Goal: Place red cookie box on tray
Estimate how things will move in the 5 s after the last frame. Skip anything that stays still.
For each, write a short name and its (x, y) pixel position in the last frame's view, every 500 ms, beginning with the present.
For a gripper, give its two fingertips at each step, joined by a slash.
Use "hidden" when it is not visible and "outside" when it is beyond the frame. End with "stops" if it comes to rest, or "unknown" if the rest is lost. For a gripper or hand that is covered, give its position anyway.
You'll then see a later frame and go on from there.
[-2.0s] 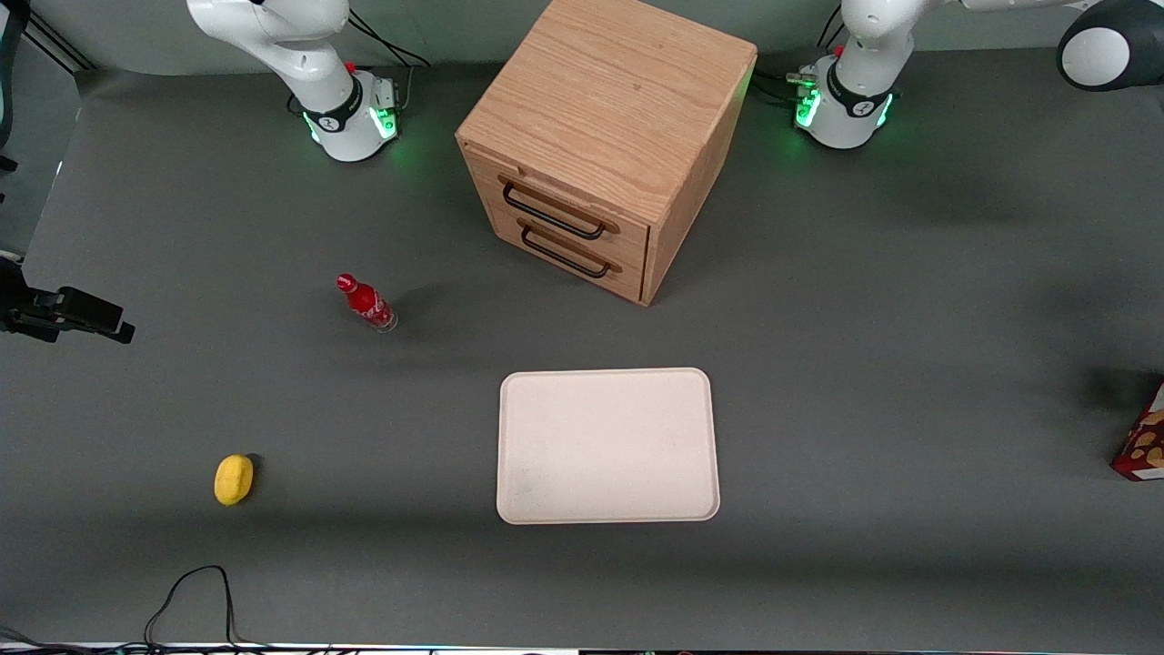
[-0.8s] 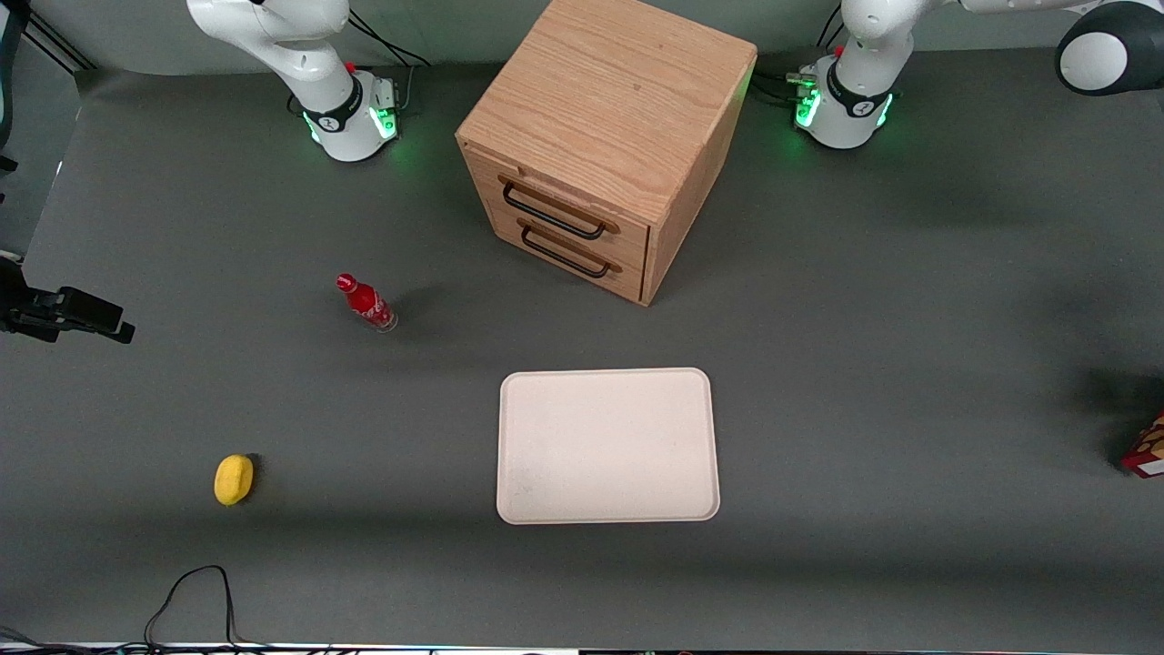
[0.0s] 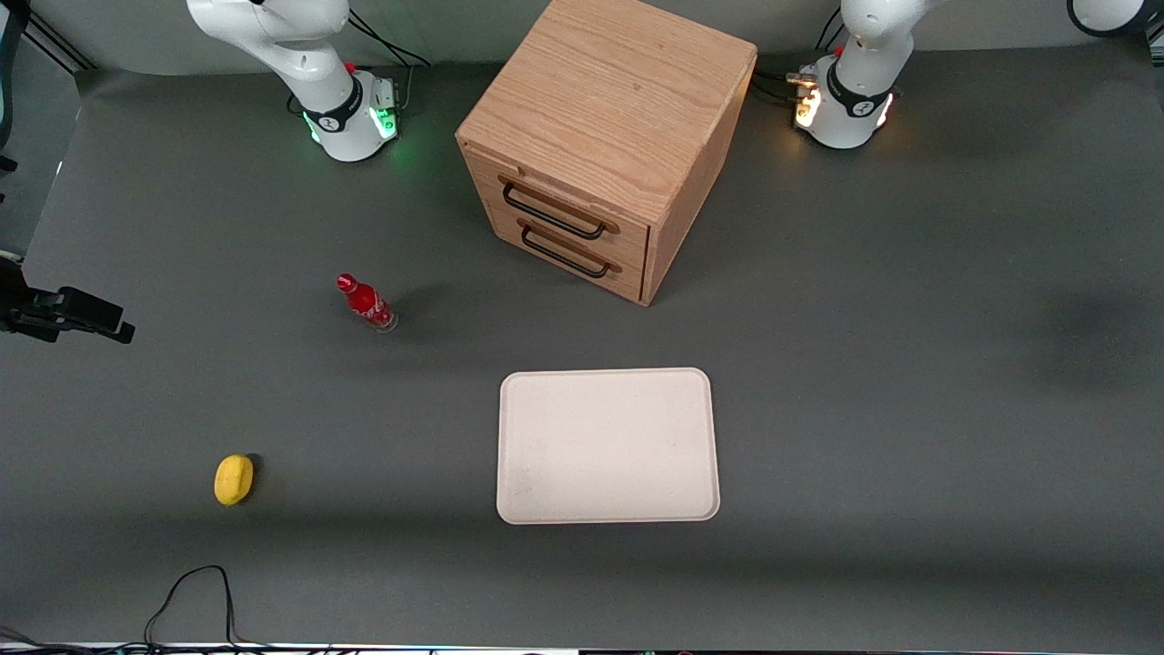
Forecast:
red cookie box: hidden hidden (1109, 311) (983, 318) (788, 325) (724, 343) (702, 379) (693, 410) (695, 419) stops
gripper: outside outside outside (991, 315)/(994, 315) (785, 323)/(787, 323) (718, 322)/(720, 322) (696, 382)/(698, 382) (691, 412)/(693, 411) (695, 418)/(697, 418) (693, 421)/(700, 420) (674, 422)/(720, 417)

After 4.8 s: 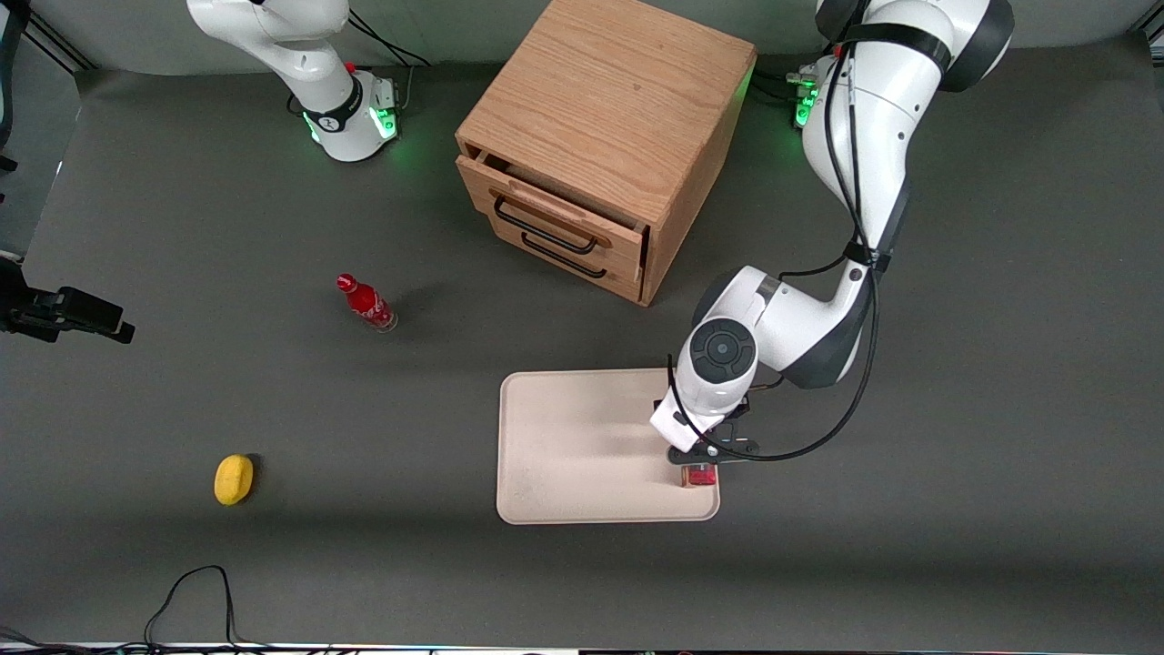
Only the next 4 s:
gripper: (680, 422)/(714, 419) (675, 421)/(729, 416) (726, 348)/(794, 337) (807, 297)/(883, 285) (924, 274)/(1004, 264) (991, 281)/(1072, 272) (1016, 292)/(1097, 288) (1003, 287)/(1083, 282) (1001, 285)/(1081, 281)

